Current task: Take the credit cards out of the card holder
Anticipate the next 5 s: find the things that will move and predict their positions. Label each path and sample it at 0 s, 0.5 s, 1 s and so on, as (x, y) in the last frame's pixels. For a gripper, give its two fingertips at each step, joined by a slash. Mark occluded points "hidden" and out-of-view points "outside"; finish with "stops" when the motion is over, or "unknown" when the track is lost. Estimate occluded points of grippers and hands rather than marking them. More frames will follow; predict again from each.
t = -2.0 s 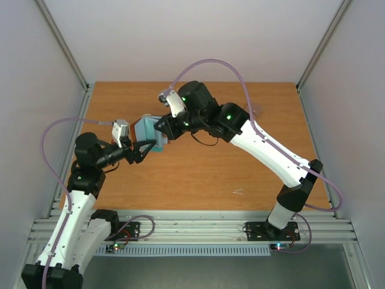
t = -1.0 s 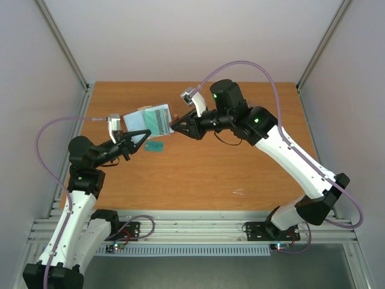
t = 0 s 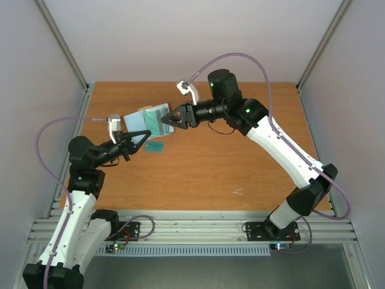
brown card holder with clear sleeves: (148, 122) (147, 123) (148, 123) (147, 122) (147, 122) (146, 122) (146, 124) (148, 126) (152, 130) stops
robot's right gripper: (163, 123)/(167, 114) (163, 121)/(164, 119) (159, 124)/(160, 120) (161, 123)/(164, 115) (161, 121)/(164, 115) (158, 120)/(160, 114) (152, 129)/(155, 120) (159, 125)/(160, 124) (161, 130)/(162, 129) (152, 144)/(154, 132) (151, 142)/(156, 128)

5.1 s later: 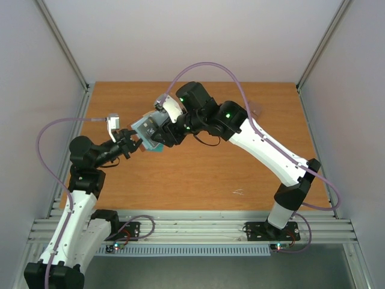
brown card holder with clear sleeves: (153, 129) (153, 129) (153, 130) (153, 131) (154, 132) (159, 131) (164, 130) (167, 128) (167, 128) (166, 132) (164, 134)
robot's left gripper: (147, 130)/(148, 130) (149, 131)/(149, 132) (148, 132)/(149, 132) (148, 133)/(148, 134) (148, 133)/(149, 135) (147, 132)/(151, 141) (150, 135)/(152, 147) (151, 133)/(154, 140) (151, 132)/(154, 142) (152, 133)/(154, 143) (154, 139)/(155, 154)
robot's right gripper: (154, 140)/(160, 125) (152, 140)/(156, 129) (154, 137)/(155, 132) (152, 143)/(152, 136) (152, 138)/(152, 137) (163, 133)/(163, 133) (169, 132)/(169, 131) (164, 134)/(164, 133) (164, 134)/(164, 133) (164, 138)/(164, 137) (166, 139)/(166, 139)

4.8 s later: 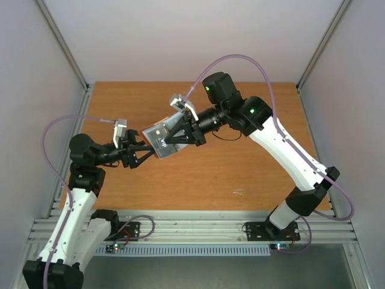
brown card holder with clear sleeves: (165, 134) (164, 133) (162, 135) (164, 133) (165, 131) (166, 128) (160, 125) (133, 127) (148, 125) (155, 121) (158, 116)
robot's left gripper: (153, 136)/(155, 149) (153, 137)/(155, 152) (152, 132)/(153, 149) (154, 139)/(154, 156) (150, 131)/(153, 139) (153, 134)/(155, 141) (150, 134)/(151, 134) (114, 137)/(114, 138) (136, 136)/(136, 137) (146, 131)/(146, 132) (146, 128)/(146, 129)
robot's right gripper: (166, 141)/(166, 140) (165, 138)/(165, 137) (165, 138)/(165, 138) (167, 136)/(167, 135) (167, 136)/(167, 135) (165, 134)/(165, 133) (172, 134)/(176, 121) (183, 130)/(192, 116) (154, 140)/(156, 129) (159, 126)/(160, 120) (160, 133)/(160, 127)

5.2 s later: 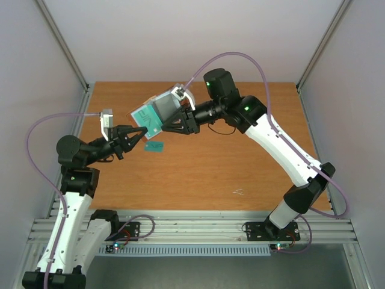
brown card holder with clear sleeves: (158, 113) (158, 114) (159, 114) (159, 116) (158, 117) (159, 118) stops
teal VIP card: (148, 120) (148, 121) (150, 121) (154, 119) (159, 118) (162, 118) (161, 121) (155, 125) (153, 125) (155, 125) (156, 124)
robot's right gripper: (163, 129)/(163, 123) (161, 128)/(161, 123) (162, 128)/(162, 127) (164, 126)/(164, 126) (172, 123)/(172, 123) (175, 123)/(175, 123) (169, 125)/(170, 123) (164, 122)/(164, 118) (160, 126)/(160, 121) (161, 126)/(161, 125) (169, 122)/(169, 122)

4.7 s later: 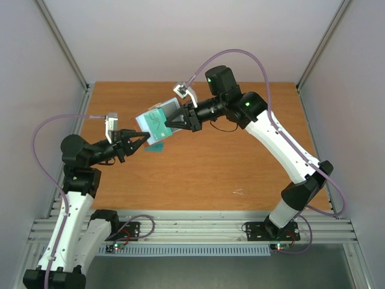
brown card holder with clear sleeves: (159, 121) (158, 120) (158, 121) (162, 123) (162, 123) (162, 124) (163, 125) (164, 127) (165, 130) (163, 129) (153, 123)
teal VIP card: (158, 124) (155, 123) (152, 126) (155, 127) (155, 127) (155, 128) (156, 129) (158, 131) (161, 133) (168, 128) (186, 116)
robot's right gripper: (167, 124)/(167, 123) (163, 124)/(163, 123) (159, 126)/(159, 125) (160, 123)/(160, 121) (161, 117)/(161, 116) (160, 119)/(160, 118) (159, 120)/(159, 120) (162, 122)/(162, 122) (166, 123)/(166, 123) (173, 119)/(173, 119) (196, 105)/(196, 104)

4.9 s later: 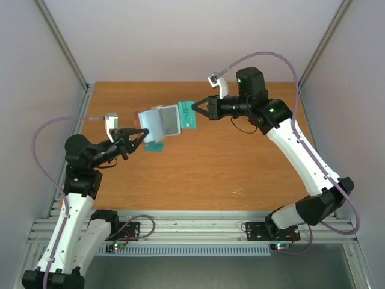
brown card holder with clear sleeves: (158, 123) (120, 126) (102, 139) (101, 143) (102, 143) (102, 143) (106, 142) (117, 140) (139, 132) (150, 128) (150, 127)
teal VIP card: (187, 115) (181, 119) (164, 133) (158, 143) (156, 145) stops
robot's left gripper: (146, 130)/(146, 130) (115, 131)/(115, 131) (100, 149)/(101, 149) (102, 152)/(102, 152) (102, 152)/(102, 152) (102, 152)/(102, 152) (102, 152)/(102, 152) (113, 150)/(113, 150) (137, 138)/(137, 138) stops
robot's right gripper: (193, 107)/(193, 106) (196, 113)/(197, 113) (170, 130)/(170, 131) (166, 139)/(167, 140) (164, 140)/(165, 141) (160, 138)/(162, 141) (155, 139)/(158, 144) (165, 111)/(173, 116) (176, 130)/(184, 106) (174, 140)/(176, 112) (176, 130)/(176, 110)

